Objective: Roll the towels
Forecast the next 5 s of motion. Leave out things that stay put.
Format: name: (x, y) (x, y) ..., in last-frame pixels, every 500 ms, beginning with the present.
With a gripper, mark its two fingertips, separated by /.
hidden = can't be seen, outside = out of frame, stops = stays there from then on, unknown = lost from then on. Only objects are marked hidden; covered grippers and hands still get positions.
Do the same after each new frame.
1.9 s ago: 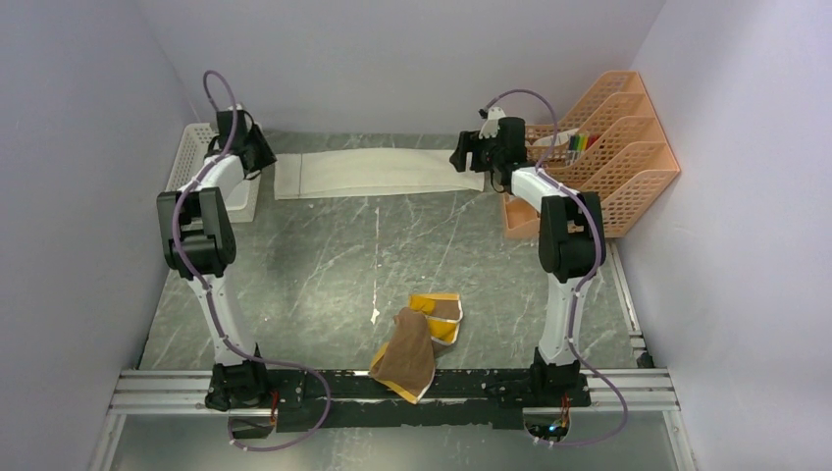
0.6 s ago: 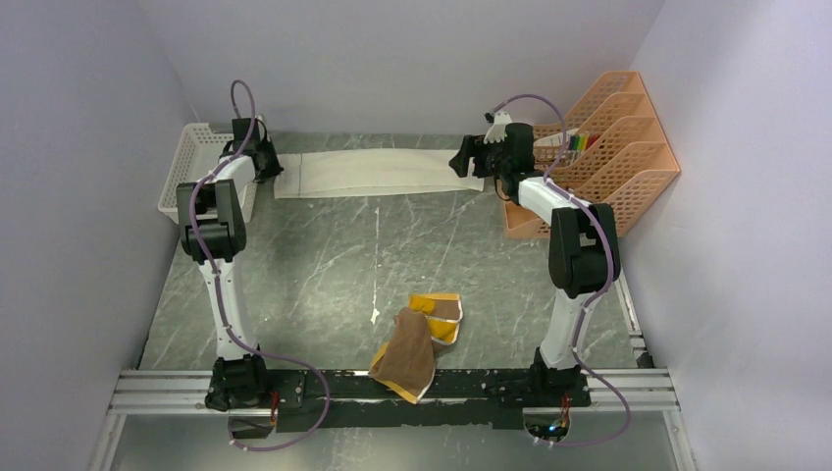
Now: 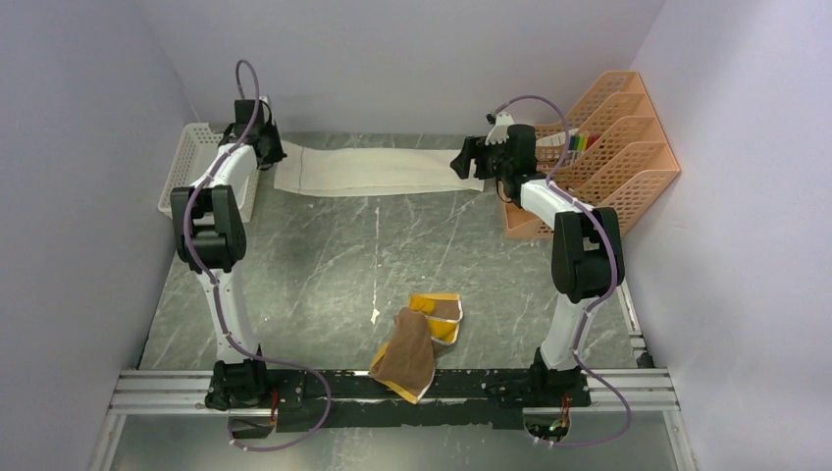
cream towel: (374, 172) (355, 165) (334, 168) (337, 171) (339, 172) (339, 172) (341, 170) (344, 169) (353, 169) (371, 168) (386, 165)
robot's left gripper: (277, 157)/(278, 157) (251, 137)/(252, 137) (224, 129)/(225, 129) (242, 138)/(243, 138) (244, 146)/(245, 146) (244, 146)/(245, 146) (244, 146)/(245, 146) (249, 145)/(249, 145) (296, 112)/(297, 112) (349, 127)/(350, 127) (409, 133)/(410, 133)
robot's right gripper: (452, 163)/(473, 160) (452, 162)/(473, 159) (448, 163)/(469, 160) (423, 151)/(437, 148) (422, 152)/(428, 151) (424, 153)/(424, 153) (432, 144)/(432, 144) (429, 141)/(445, 141) (438, 151)/(456, 150) (461, 142)/(482, 141) (473, 147)/(495, 145)

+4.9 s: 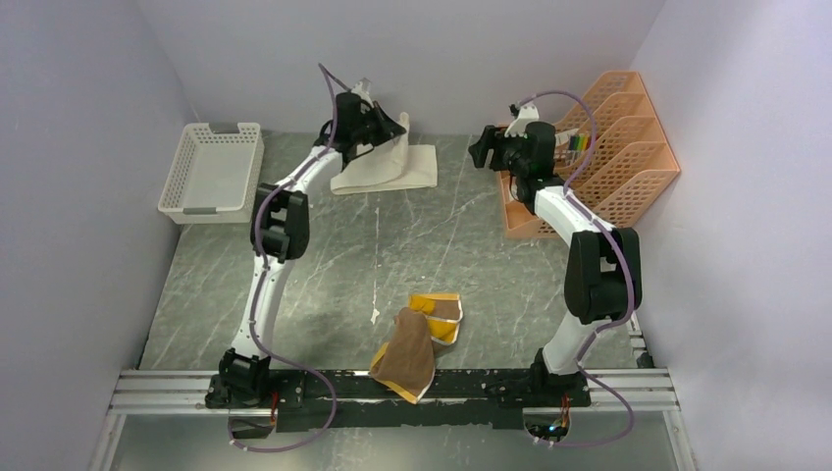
cream towel: (386, 165) (386, 165) (386, 165) (385, 167) (385, 167) (385, 167) (385, 167) (385, 167) (387, 174) (392, 194) (392, 199)
robot's left gripper: (404, 128)/(405, 128) (419, 149)/(419, 148) (422, 144)/(423, 144) (424, 155)/(425, 150) (424, 154)/(430, 136) (362, 91)/(385, 86) (312, 170)/(338, 168) (328, 173)/(341, 172) (340, 195)/(340, 195) (385, 248)/(389, 238) (346, 242)/(364, 214)
robot's right gripper: (471, 147)/(493, 146) (474, 144)/(496, 143) (474, 144)/(496, 143) (473, 144)/(495, 144) (472, 144)/(494, 144) (471, 145)/(492, 145) (456, 154)/(477, 153) (442, 163)/(464, 160) (439, 165)/(460, 162) (430, 180)/(451, 175) (425, 194)/(445, 181)

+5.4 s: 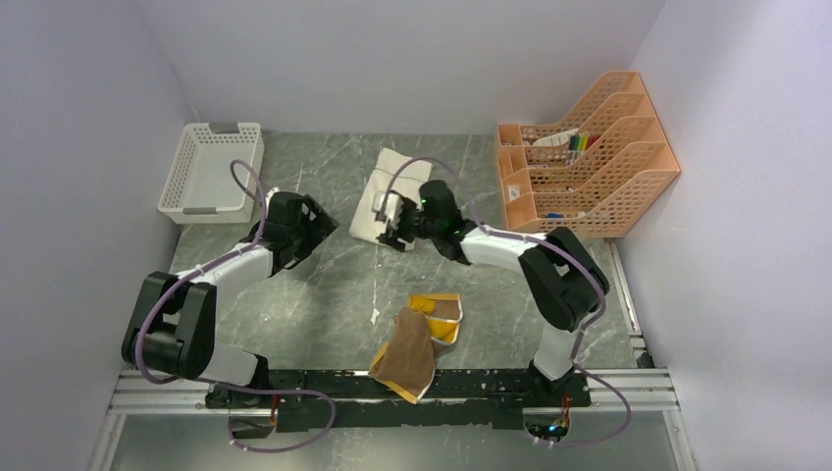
cream towel: (391, 198) (391, 198) (391, 198) (391, 198) (387, 208) stops
robot's left gripper: (312, 245)/(335, 223) (323, 251)/(345, 233) (325, 247)/(346, 230) (324, 244)/(344, 227) (322, 241)/(342, 225) (326, 235)/(345, 220) (333, 232)/(351, 220) (339, 237)/(357, 226) (344, 244)/(362, 234) (351, 248)/(369, 239) (353, 236)/(367, 228)
robot's right gripper: (377, 236)/(383, 212) (377, 248)/(378, 229) (376, 243)/(376, 231) (379, 239)/(379, 239) (374, 248)/(374, 248) (379, 253)/(379, 253) (385, 230)/(385, 230) (380, 239)/(380, 239) stops

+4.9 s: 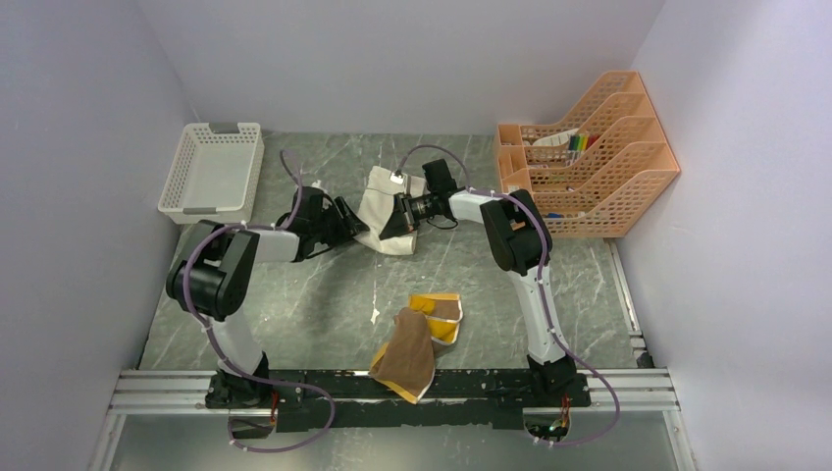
robot's right gripper: (380, 238)/(380, 238) (380, 238)/(380, 238) (391, 220)/(402, 209) (378, 257)/(382, 228) (382, 270)/(381, 246) (387, 259)/(386, 239) (394, 247)/(394, 247) (383, 243)/(383, 243) (382, 259)/(390, 227) (365, 258)/(376, 230) (366, 259)/(373, 242)

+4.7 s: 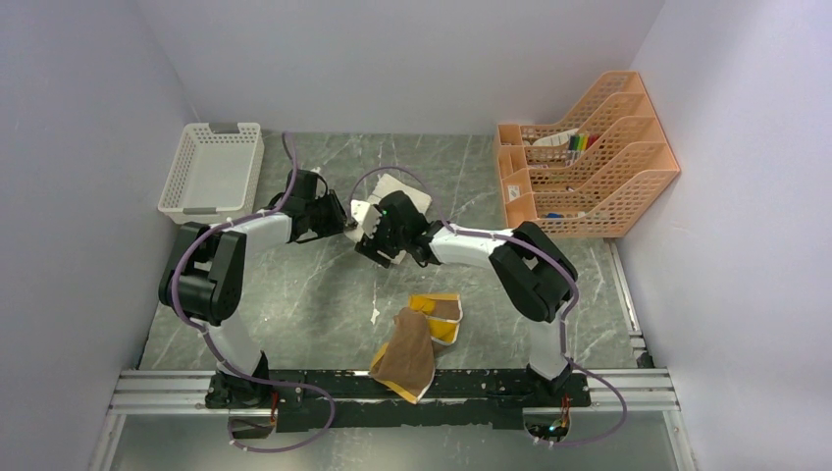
robot's right gripper: (368, 256)/(377, 234) (363, 261)/(372, 244) (380, 239)/(388, 230) (383, 249)/(389, 242) (383, 254)/(383, 254) (382, 250)/(382, 250) (393, 252)/(393, 252) (391, 257)/(391, 257) (384, 263)/(385, 263) (387, 252)/(395, 249) (369, 249)/(379, 231)

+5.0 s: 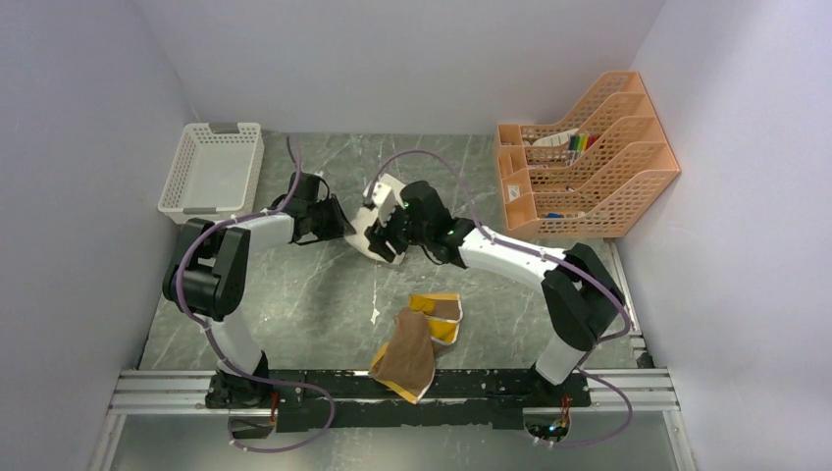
robot's left gripper: (347, 233)/(353, 230) (347, 233)/(353, 231) (347, 233)/(353, 230) (347, 233)/(353, 230) (347, 233)/(353, 230) (347, 232)/(353, 230) (348, 224)/(354, 222) (347, 208)/(359, 203) (322, 202)/(344, 193) (339, 241)/(358, 232) (352, 245)/(365, 239)
robot's right gripper: (369, 247)/(380, 230) (368, 281)/(374, 258) (371, 269)/(378, 247) (371, 271)/(379, 245) (371, 265)/(380, 242) (377, 253)/(383, 242) (373, 250)/(373, 250) (371, 259)/(371, 259) (378, 255)/(378, 255) stops

